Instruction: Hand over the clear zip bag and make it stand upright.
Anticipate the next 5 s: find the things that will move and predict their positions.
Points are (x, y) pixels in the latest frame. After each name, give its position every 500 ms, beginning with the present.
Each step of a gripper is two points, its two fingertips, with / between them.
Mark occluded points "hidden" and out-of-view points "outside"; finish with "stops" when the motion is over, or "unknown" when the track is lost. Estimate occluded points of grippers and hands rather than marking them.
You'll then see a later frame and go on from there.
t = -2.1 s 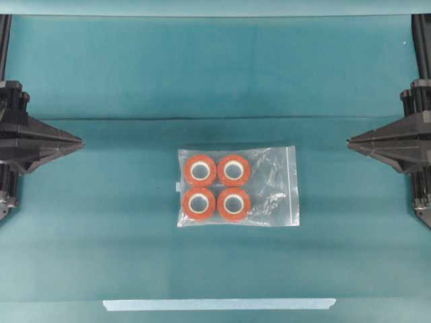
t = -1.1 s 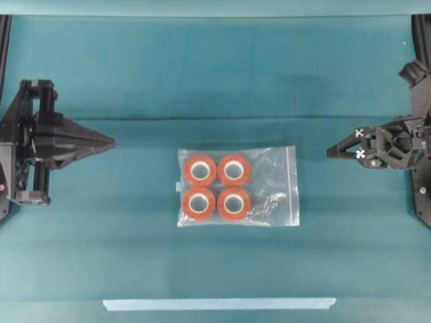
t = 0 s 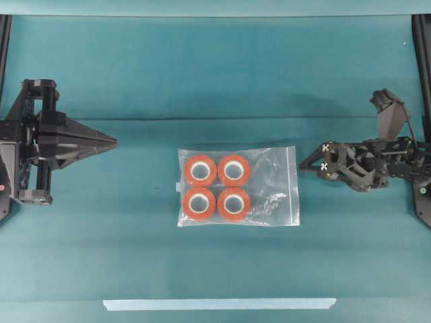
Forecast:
clear zip bag with four orange tape rolls: (238, 186) (238, 186) (238, 186) (238, 186) (238, 187) (236, 187) (233, 187) (237, 182) (241, 176) (235, 173) (229, 170)
robot's left gripper: (115, 142)/(115, 142) (116, 142)/(116, 142) (115, 142)/(115, 142) (110, 142)/(110, 142) (109, 142)/(109, 142) (109, 143)/(109, 143) (110, 150)/(110, 150) (102, 150)/(102, 150) (102, 152)/(102, 152) (101, 151)/(101, 151) (99, 134)/(98, 150)
robot's right gripper: (299, 164)/(324, 173) (285, 176)/(310, 183) (268, 177)/(293, 183) (259, 184)/(284, 189) (270, 192)/(283, 195) (276, 191)/(280, 191) (258, 191)/(260, 190) (255, 171)/(257, 170) (245, 167)/(247, 165) (235, 161)/(235, 158) (231, 155)/(231, 151)

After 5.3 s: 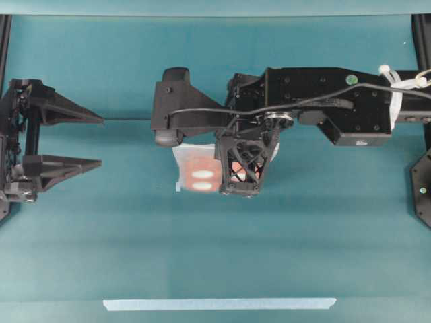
clear zip bag with four orange tape rolls: (225, 168) (226, 170) (226, 171) (226, 174) (227, 175) stops
robot's left gripper: (104, 115)/(101, 166) (104, 116)/(101, 166) (104, 116)/(101, 166) (112, 126)/(111, 173) (137, 141)/(138, 183) (168, 153)/(172, 193) (197, 162)/(203, 200) (222, 167)/(229, 205) (222, 178)/(224, 193) (217, 180)/(218, 191) (225, 180)/(226, 191)
robot's right gripper: (225, 154)/(225, 150) (225, 156)/(226, 153) (225, 157)/(225, 153) (224, 163)/(224, 160) (223, 165)/(224, 162) (224, 168)/(224, 164) (225, 169)/(225, 165) (226, 170)/(226, 166) (227, 172)/(227, 169) (229, 174)/(229, 171) (228, 176)/(228, 172)

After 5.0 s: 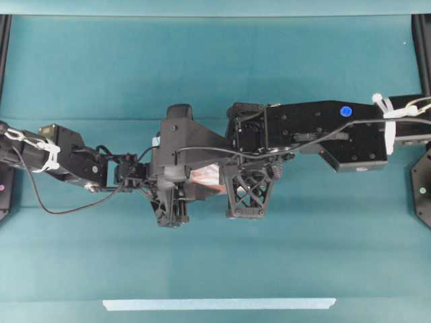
robot's left gripper: (225, 180)/(226, 191) (221, 179)/(222, 190) (220, 177)/(221, 188) (219, 176)/(219, 187) stops
robot's right gripper: (228, 176)/(228, 172) (228, 183)/(229, 170) (227, 194)/(233, 145) (261, 179)/(270, 127) (281, 184)/(286, 132) (296, 185)/(299, 133) stops

